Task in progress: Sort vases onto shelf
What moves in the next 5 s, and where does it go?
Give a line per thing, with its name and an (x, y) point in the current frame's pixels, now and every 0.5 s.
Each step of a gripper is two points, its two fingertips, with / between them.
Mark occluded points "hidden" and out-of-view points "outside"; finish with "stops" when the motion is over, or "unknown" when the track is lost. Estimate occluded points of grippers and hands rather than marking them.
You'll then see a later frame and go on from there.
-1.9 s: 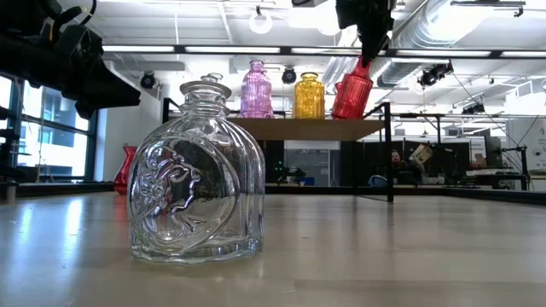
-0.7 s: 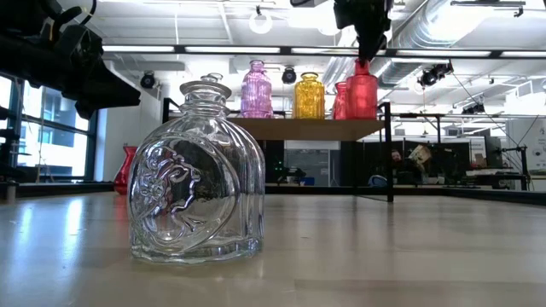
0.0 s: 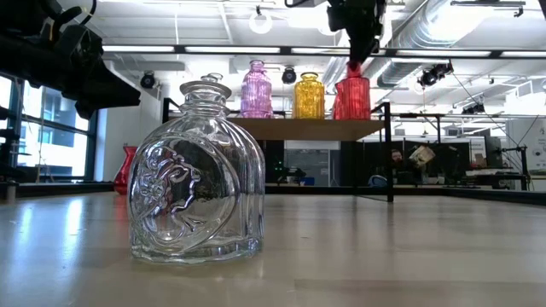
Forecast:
robot's right gripper: (351, 70)/(352, 72) (350, 70)/(351, 72) (349, 67)/(351, 71) (354, 49)/(355, 53) (360, 21)/(361, 27) (432, 23)/(432, 31) (412, 24)/(413, 36) (379, 20)/(381, 36) (453, 4)/(454, 21) outside outside

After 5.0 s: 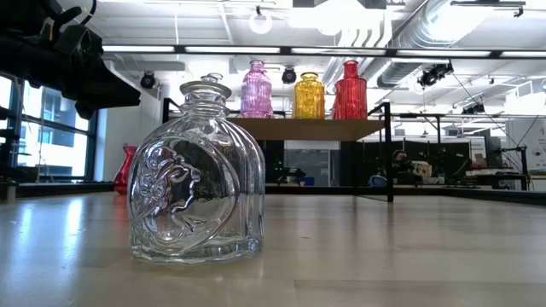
pink conical glass vase: hidden hidden hidden hidden hidden hidden hidden hidden (524, 78) (468, 70) (449, 64)
robot's left gripper: (141, 103)/(141, 97) (141, 103)/(141, 97) (141, 103)/(141, 97) (141, 103)/(141, 97) (141, 103)/(141, 97) (141, 103)/(141, 97) (141, 103)/(141, 97) (141, 103)/(141, 97) (141, 103)/(141, 97) (141, 103)/(141, 97) (148, 79)/(148, 71)
robot's right gripper: outside outside outside outside outside outside outside outside outside (470, 5)/(470, 5) (455, 6)/(455, 6)

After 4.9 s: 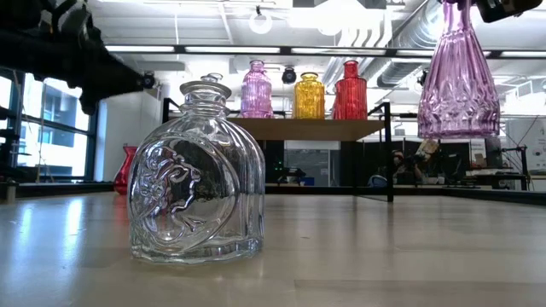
pink conical glass vase: (459, 66) (408, 60) (358, 54) (307, 48) (297, 45) (286, 42) (282, 41) (283, 41) (285, 41) stops
robot's left gripper: (145, 88)/(146, 81) (154, 25)/(149, 11) (171, 26)/outside (199, 11)/outside outside outside outside (306, 2)/outside outside stops
robot's right gripper: (458, 4)/(458, 4) (428, 4)/(428, 4) (384, 6)/(384, 6) outside outside outside outside outside outside outside outside

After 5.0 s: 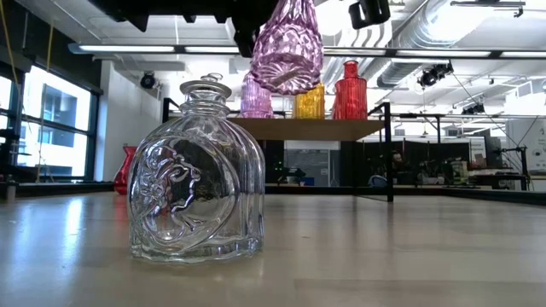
pink conical glass vase: (289, 39) (279, 43) (268, 47) (258, 54) (248, 61) (250, 60) (252, 60) (253, 60) (253, 60) (253, 64) (251, 75)
robot's left gripper: outside outside (283, 9)/outside (255, 28)/(259, 22) (253, 36)/(257, 31) (255, 35)/(259, 31) (258, 30)/(262, 25) (257, 33)/(261, 29) (258, 33)/(262, 28) (256, 37)/(260, 33) (256, 49)/(260, 45)
robot's right gripper: outside outside outside outside outside outside outside (466, 5)/(454, 20) (445, 55)/(437, 69) (444, 77)/(440, 91) (444, 77)/(440, 92)

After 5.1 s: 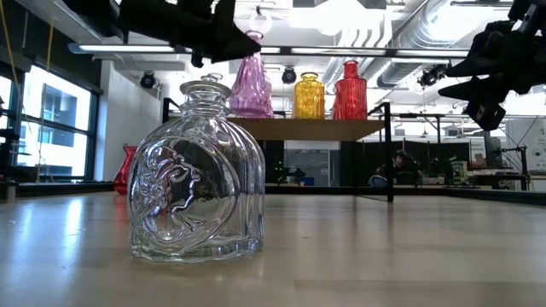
robot's left gripper: (256, 51)/(260, 48) (258, 54)/(262, 51) (257, 55)/(261, 51) (257, 55)/(261, 51) (257, 57)/(262, 52) (256, 57)/(262, 52) (256, 58)/(261, 53) (257, 58)/(262, 53) (256, 58)/(262, 52) (255, 59)/(261, 53) (260, 64)/(266, 58)

